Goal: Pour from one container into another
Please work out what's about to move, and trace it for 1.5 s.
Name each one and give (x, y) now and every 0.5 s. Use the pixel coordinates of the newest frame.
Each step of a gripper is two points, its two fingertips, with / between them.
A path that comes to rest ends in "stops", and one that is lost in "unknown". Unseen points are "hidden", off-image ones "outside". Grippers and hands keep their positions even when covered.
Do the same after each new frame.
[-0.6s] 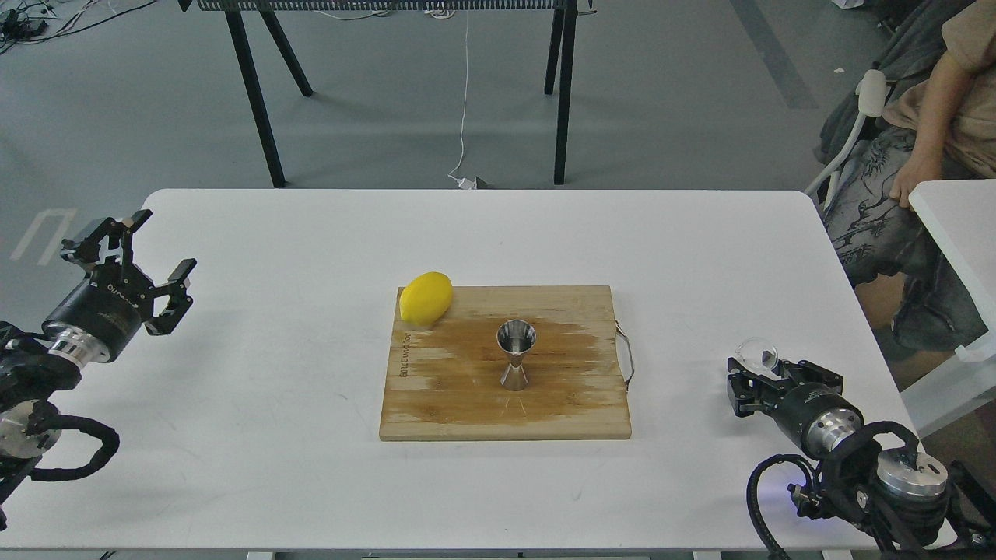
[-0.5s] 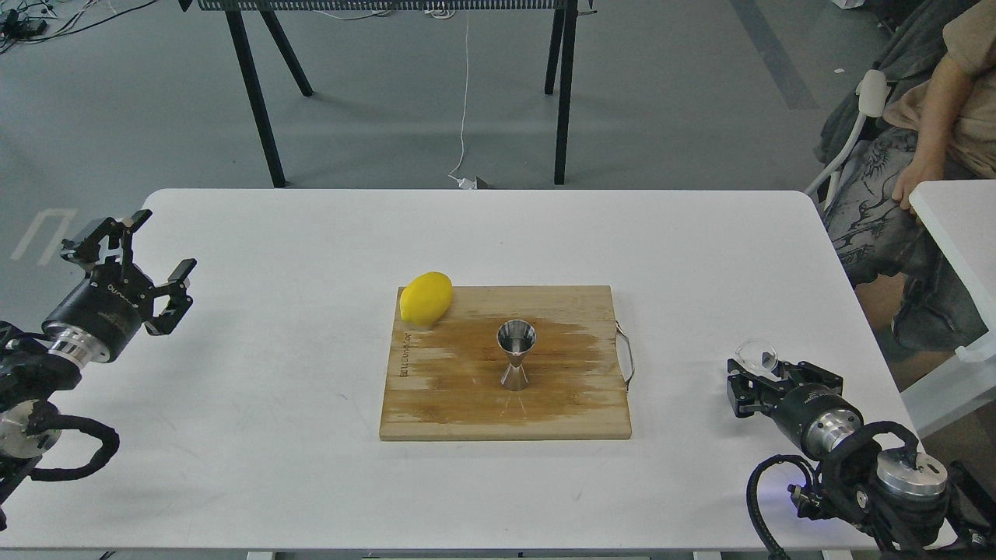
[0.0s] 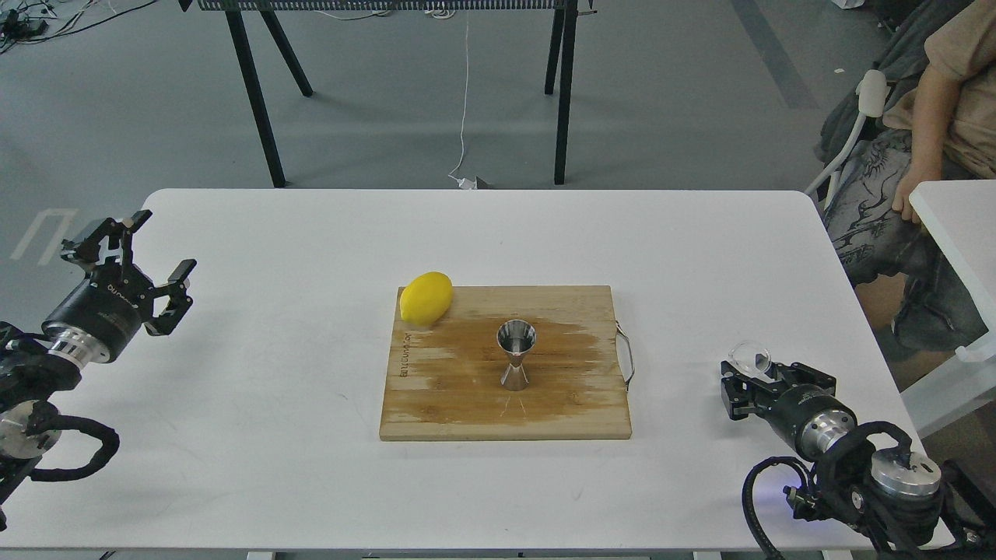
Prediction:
robot's right gripper: (777, 359)/(720, 370) (777, 357)/(719, 369) (777, 353)/(719, 365) (797, 327)/(736, 345)

